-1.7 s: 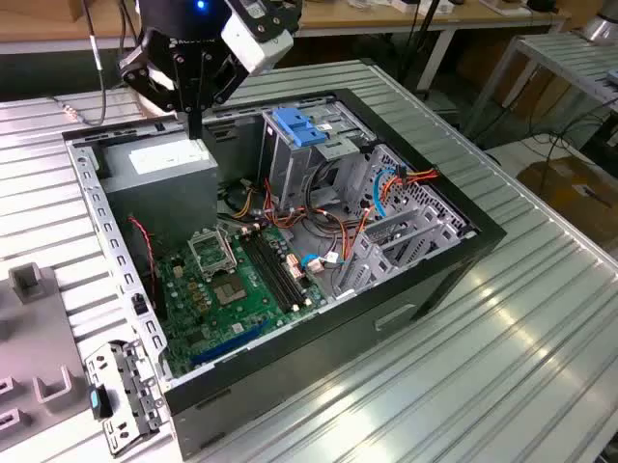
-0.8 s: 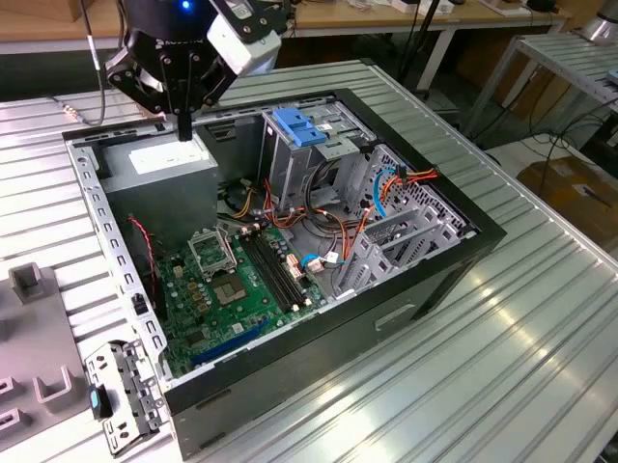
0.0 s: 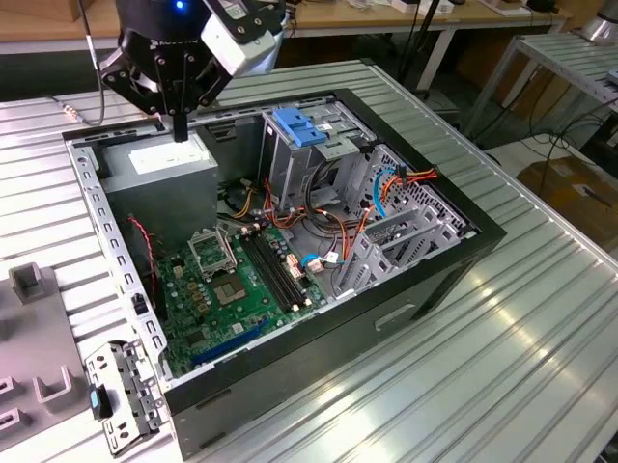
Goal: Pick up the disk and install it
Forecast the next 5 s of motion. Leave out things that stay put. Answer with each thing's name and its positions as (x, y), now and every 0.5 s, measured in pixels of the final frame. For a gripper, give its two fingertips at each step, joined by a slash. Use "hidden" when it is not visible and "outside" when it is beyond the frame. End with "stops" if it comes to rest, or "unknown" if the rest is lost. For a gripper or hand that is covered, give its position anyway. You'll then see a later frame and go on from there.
gripper: (181, 141)/(181, 141) (179, 142)/(179, 142) (177, 142)/(177, 142) (175, 143)/(174, 143) (171, 143)/(171, 144) (168, 144)/(167, 144) (164, 145)/(163, 145) (161, 146)/(160, 146) (157, 147)/(157, 147) (154, 147)/(153, 147) (148, 149)/(148, 149)

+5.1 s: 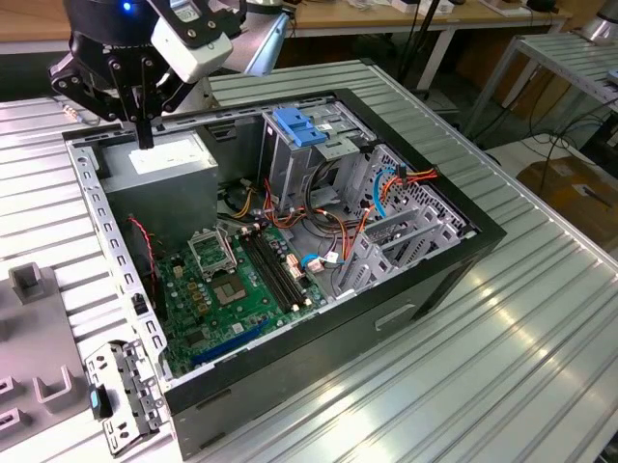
gripper: (147, 149)/(147, 149) (145, 149)/(145, 150) (144, 150)/(144, 150) (133, 152)/(133, 152) (122, 154)/(121, 154) (113, 156)/(112, 156) (106, 158)/(105, 158) (100, 159)/(99, 159) (93, 161)/(92, 161) (87, 162)/(86, 162) (82, 163)/(81, 163)

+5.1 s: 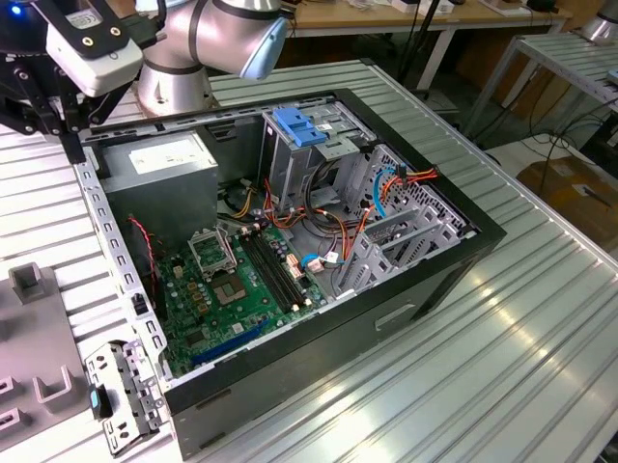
gripper: (81, 164)/(80, 164) (74, 165)/(74, 165) (65, 167)/(65, 168) (58, 169)/(57, 169) (52, 171)/(52, 171) (45, 172)/(44, 173) (38, 174)/(38, 174) (30, 176)/(29, 176) (22, 178)/(21, 178) (15, 179)/(14, 180) (5, 182)/(4, 182)

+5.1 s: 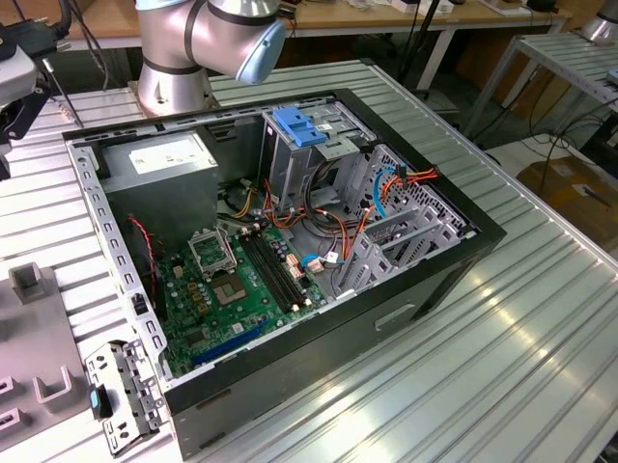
gripper: (3, 182)/(2, 183) outside outside outside outside outside outside outside outside outside outside

